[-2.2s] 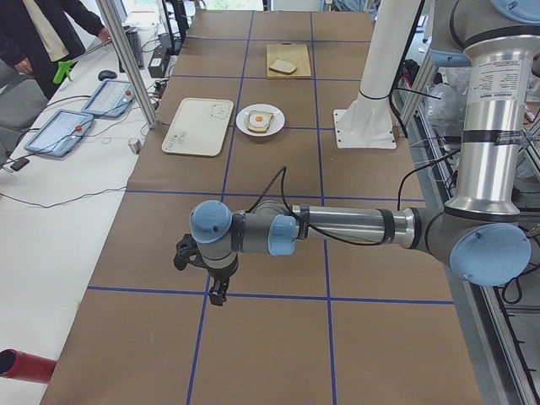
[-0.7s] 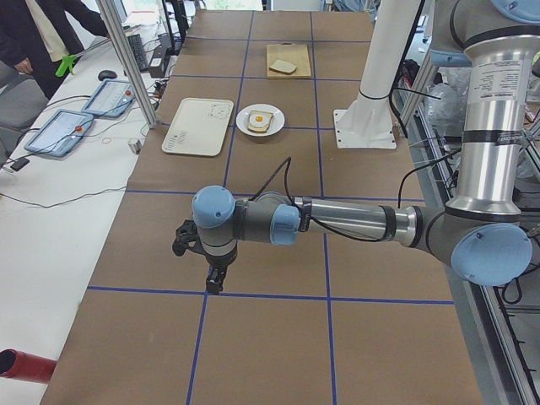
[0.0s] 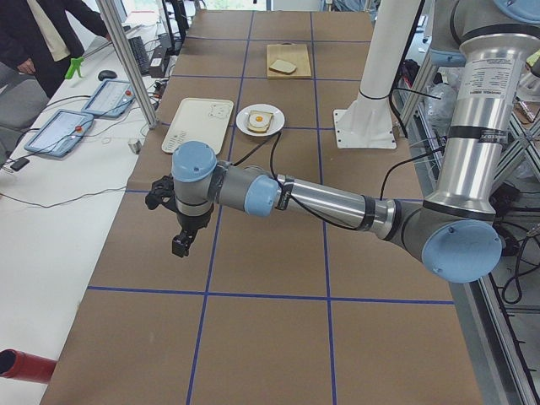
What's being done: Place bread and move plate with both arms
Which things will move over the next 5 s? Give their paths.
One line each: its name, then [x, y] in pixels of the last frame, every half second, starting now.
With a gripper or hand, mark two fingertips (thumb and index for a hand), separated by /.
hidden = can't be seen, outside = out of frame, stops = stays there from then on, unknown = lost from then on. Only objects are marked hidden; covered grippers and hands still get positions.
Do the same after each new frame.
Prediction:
human hand on the left: [35, 68]/[32, 73] [45, 61]/[43, 67] [56, 54]/[54, 60] [70, 50]/[69, 56] [93, 52]/[91, 58] [96, 55]/[96, 61] [99, 57]/[100, 64] [100, 56]/[101, 63] [99, 50]/[100, 57] [91, 36]/[94, 42] [82, 27]/[86, 33]
human hand on the right: [108, 40]/[111, 41] outside outside outside [85, 30]/[88, 34] [85, 29]/[88, 33] [85, 27]/[89, 31] [83, 27]/[87, 31] [82, 26]/[85, 30] [82, 22]/[86, 25] [83, 20]/[87, 24]
robot's right gripper: [255, 6]/outside [252, 8]/[250, 1] [253, 30]/[255, 25] [265, 49]/[268, 46] [271, 59]/[273, 56] [275, 61]/[277, 57] [277, 63]/[278, 59] [277, 63]/[278, 61] [279, 64]/[279, 63] [278, 57]/[278, 57] [275, 48]/[275, 48]

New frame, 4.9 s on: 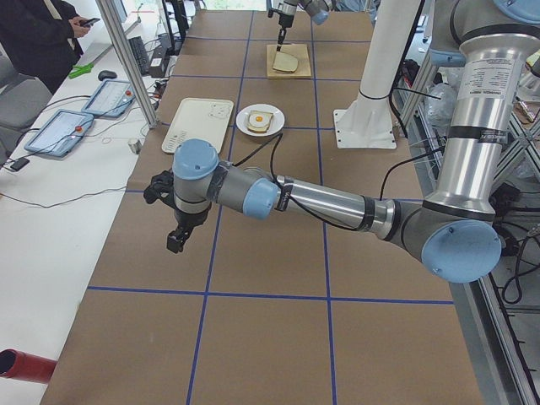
plain bread slice: [285, 62] [275, 62] [264, 62] [254, 69] [247, 90] [244, 99] [240, 108] [241, 113] [247, 114] [253, 116] [259, 118]
human hand on the left: [85, 24]/[89, 30] [67, 37]/[72, 43] [49, 49]/[55, 55] [30, 63]/[34, 70] [15, 79]/[11, 89] [16, 80]/[12, 90] [18, 80]/[14, 91] stops
human hand on the right: [83, 19]/[87, 22] [83, 29]/[90, 31] [83, 40]/[93, 39] [84, 49]/[96, 47] [86, 53]/[98, 52] [84, 54]/[97, 52] stops
robot's right gripper: [276, 49]/[276, 49] [271, 39]/[271, 39] [259, 36]/[259, 36] [247, 52]/[247, 52] [245, 76]/[245, 76] [248, 86]/[248, 86] [243, 95]/[244, 95] [248, 98]/[248, 98] [259, 103]/[259, 103] [268, 106]/[269, 106] [261, 99]/[265, 99]

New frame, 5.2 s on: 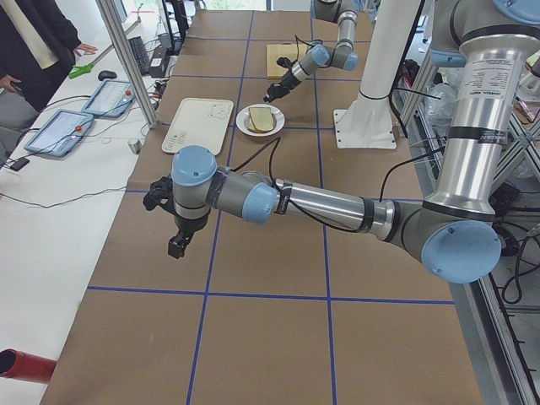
robot's left gripper: [180, 253]/[199, 228] [178, 246]/[194, 220] [189, 208]/[198, 182] [219, 170]/[220, 146] [250, 148]/[247, 127] [266, 140]/[263, 122] [269, 138]/[266, 123] [268, 136]/[266, 125] [268, 136]/[266, 128] [267, 134]/[266, 130] [268, 129]/[267, 128]
robot's right gripper: [253, 92]/[260, 93] [232, 69]/[241, 64] [225, 38]/[228, 29] [236, 12]/[234, 5] [252, 7]/[250, 0] [258, 5]/outside stops

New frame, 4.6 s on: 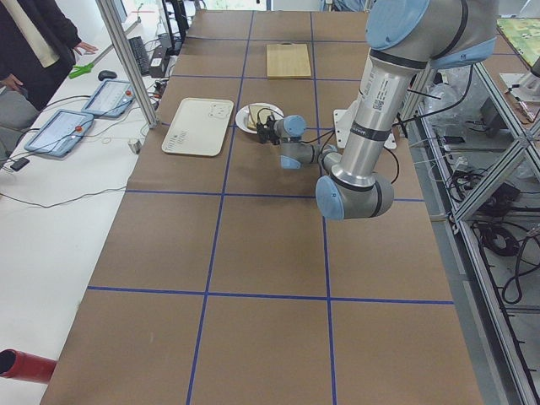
plain bread slice: [261, 115] [261, 112] [239, 111] [216, 110] [197, 109] [196, 112] stops
white round plate: [259, 118] [260, 117] [239, 116] [215, 116] [196, 116] [195, 118] stops
toast with fried egg: [259, 119] [260, 117] [239, 117] [215, 116] [196, 116] [195, 118] stops
robot's left gripper: [267, 133]/[267, 130] [268, 127]/[268, 126] [261, 115]/[261, 114] [232, 117]/[232, 116] [206, 124]/[205, 123] [205, 124]/[205, 122] [217, 129]/[212, 115] [228, 142]/[226, 123] [204, 172]/[212, 155] [190, 223]/[205, 203] [209, 271]/[222, 245]

